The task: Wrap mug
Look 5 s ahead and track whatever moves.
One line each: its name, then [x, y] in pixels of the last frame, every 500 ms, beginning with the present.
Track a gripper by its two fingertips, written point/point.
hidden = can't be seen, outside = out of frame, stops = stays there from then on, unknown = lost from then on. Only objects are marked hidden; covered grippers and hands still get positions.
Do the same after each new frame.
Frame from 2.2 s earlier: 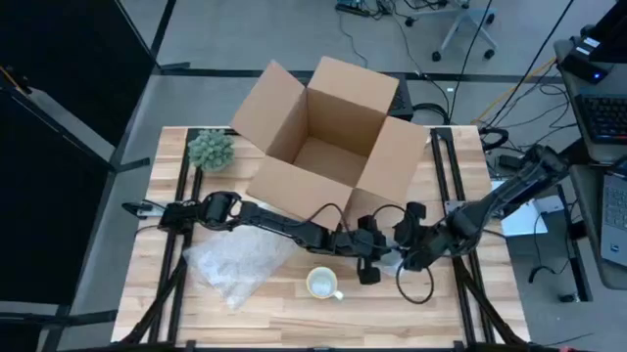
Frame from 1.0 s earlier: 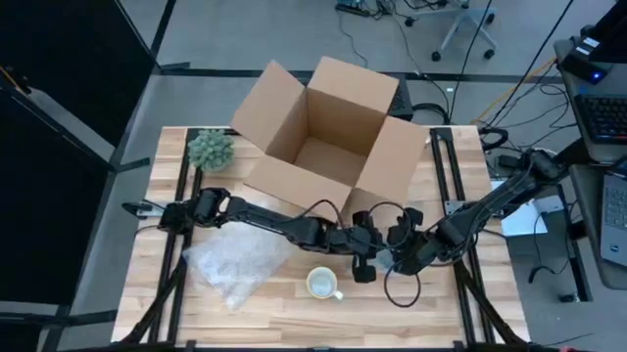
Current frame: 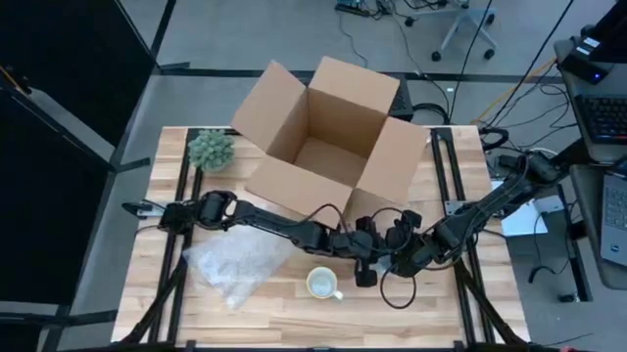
right gripper: [383, 244]/[385, 249] [385, 241]/[387, 253] [398, 231]/[397, 250] [406, 251]/[409, 272] [386, 259]/[393, 279] [377, 255]/[385, 274] [375, 256]/[382, 273] [375, 260]/[380, 270] [376, 262]/[378, 267] [383, 264]/[385, 268] [385, 259]/[387, 263]

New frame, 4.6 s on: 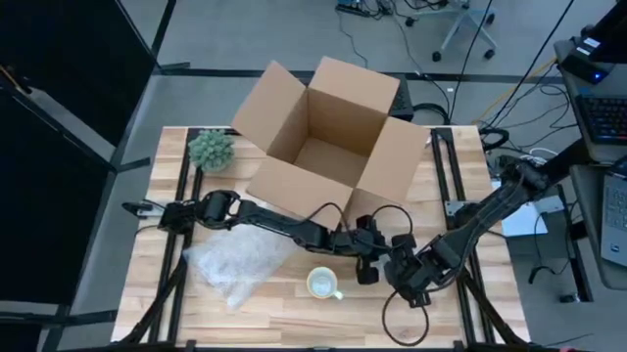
patterned mug: [389, 254] [389, 254] [389, 254] [389, 254] [389, 254] [389, 254] [389, 254] [389, 254] [391, 266] [401, 283] [382, 187]
bubble wrap sheet: [394, 258] [394, 258] [394, 258] [394, 258] [394, 258] [394, 258] [394, 258] [394, 258] [397, 268] [406, 289] [383, 194]
left gripper: [390, 248]/[389, 252] [390, 248]/[389, 252] [390, 248]/[389, 252] [390, 248]/[389, 252] [390, 248]/[389, 252] [391, 249]/[390, 253] [391, 249]/[390, 253] [391, 249]/[390, 253] [390, 259]/[389, 263] [378, 275]/[377, 278] [344, 250]/[343, 253]
right gripper: [385, 264]/[387, 268] [386, 258]/[387, 262] [386, 252]/[387, 256] [385, 246]/[386, 251] [383, 240]/[384, 250] [393, 236]/[395, 253] [390, 248]/[395, 269] [381, 258]/[390, 277] [390, 268]/[395, 281] [408, 279]/[412, 292] [393, 190]/[394, 202]

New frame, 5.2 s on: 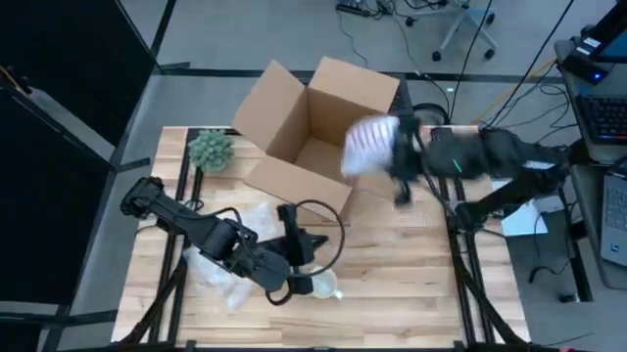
patterned mug: [371, 138] [347, 120] [343, 140] [341, 145] stops
bubble wrap sheet: [370, 145] [347, 123] [344, 143] stops
open cardboard box: [330, 139] [335, 136] [340, 132] stops
left gripper: [328, 237]/[327, 240] [324, 233]/[323, 236] [323, 233]/[322, 236] [323, 233]/[322, 236] [314, 236]/[310, 242] [292, 242]/[283, 255] [271, 248]/[255, 268] [262, 249]/[242, 274] [256, 250]/[241, 269] [253, 246]/[245, 257] [254, 240]/[251, 244]
right gripper: [383, 145]/[382, 156] [348, 120]/[352, 129] [334, 134]/[343, 141] [333, 125]/[348, 136] [346, 128]/[360, 143] [362, 175]/[373, 193] [379, 222]/[386, 242] [368, 256]/[371, 278] [357, 259]/[358, 280] [355, 263]/[355, 285] [355, 272]/[354, 293]

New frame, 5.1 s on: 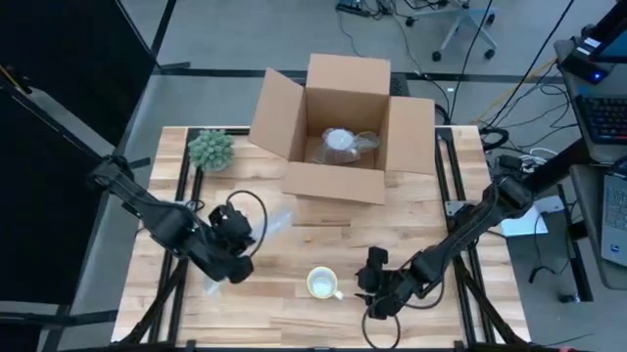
bubble wrap sheet: [248, 247] [249, 247] [250, 246] [252, 245] [252, 246] [253, 246] [258, 250] [272, 258] [281, 263] [285, 260] [292, 255]
yellow-rimmed mug: [322, 283] [330, 275] [337, 267] [344, 259] [364, 250] [384, 241] [396, 235] stops
left gripper: [255, 239]/[253, 242] [255, 238]/[253, 241] [256, 237]/[254, 240] [257, 236]/[255, 239] [257, 236]/[255, 239] [257, 236]/[255, 239] [262, 241]/[260, 244] [273, 252]/[271, 255] [279, 259]/[277, 262] [280, 255]/[278, 258] [280, 248]/[279, 251]
right gripper: [355, 274]/[354, 294] [355, 272]/[354, 287] [355, 270]/[355, 280] [355, 268]/[356, 273] [375, 260]/[375, 265] [395, 253]/[394, 258] [397, 245]/[396, 253] [374, 238]/[372, 254] [351, 233]/[349, 253] [337, 242]/[338, 260] [336, 256]/[339, 270]

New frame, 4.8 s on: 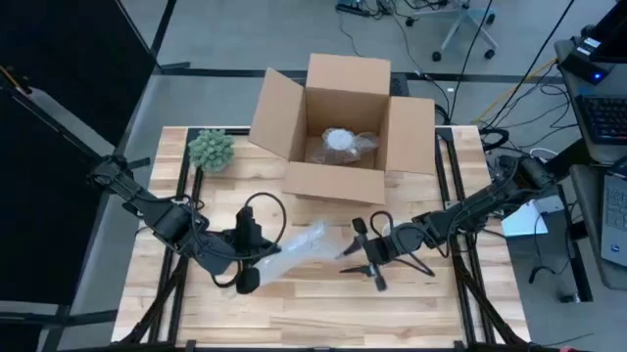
bubble wrap sheet: [291, 255] [293, 256] [294, 257] [296, 257] [297, 257] [297, 256] [303, 261] [306, 273] [303, 277] [298, 273] [292, 268]
left gripper: [281, 248]/[280, 251] [278, 247]/[277, 250] [275, 245]/[274, 248] [271, 243]/[270, 246] [273, 242]/[272, 245] [270, 234]/[269, 237] [263, 219]/[262, 222] [263, 226]/[259, 234] [266, 236]/[257, 250] [263, 237]/[253, 250] [256, 236]/[250, 244]
right gripper: [336, 257]/[339, 272] [336, 254]/[338, 267] [336, 251]/[337, 261] [336, 247]/[336, 256] [331, 247]/[330, 258] [337, 261]/[337, 266] [364, 297]/[367, 300] [371, 300]/[374, 303] [364, 290]/[367, 293] [365, 296]/[369, 301] [369, 307]/[373, 317]

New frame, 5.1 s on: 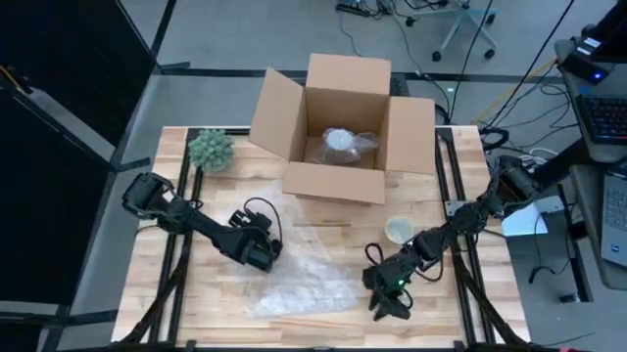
bubble wrap sheet: [291, 267] [293, 268] [302, 276] [303, 277] [301, 276] [302, 277] [306, 278] [311, 279] [313, 277] [324, 264] [317, 264]
yellow-rimmed mug: [399, 231] [399, 231] [399, 231] [399, 231] [399, 231] [399, 231] [399, 231] [395, 234] [388, 241] [367, 253] [347, 257]
left gripper: [255, 236]/[250, 242] [255, 236]/[251, 242] [257, 234]/[253, 239] [258, 234]/[254, 239] [259, 234]/[255, 239] [259, 234]/[255, 239] [267, 235]/[264, 240] [289, 244]/[286, 250] [315, 257]/[313, 263] [332, 244]/[332, 249] [306, 261]/[305, 266]
right gripper: [369, 309]/[374, 320] [355, 283]/[360, 295] [378, 330]/[386, 338] [376, 314]/[383, 323] [365, 278]/[371, 289] [390, 237]/[394, 253] [392, 229]/[396, 244] [390, 234]/[393, 247] [388, 241]/[389, 254] [374, 250]/[370, 269] [348, 258]/[347, 276]

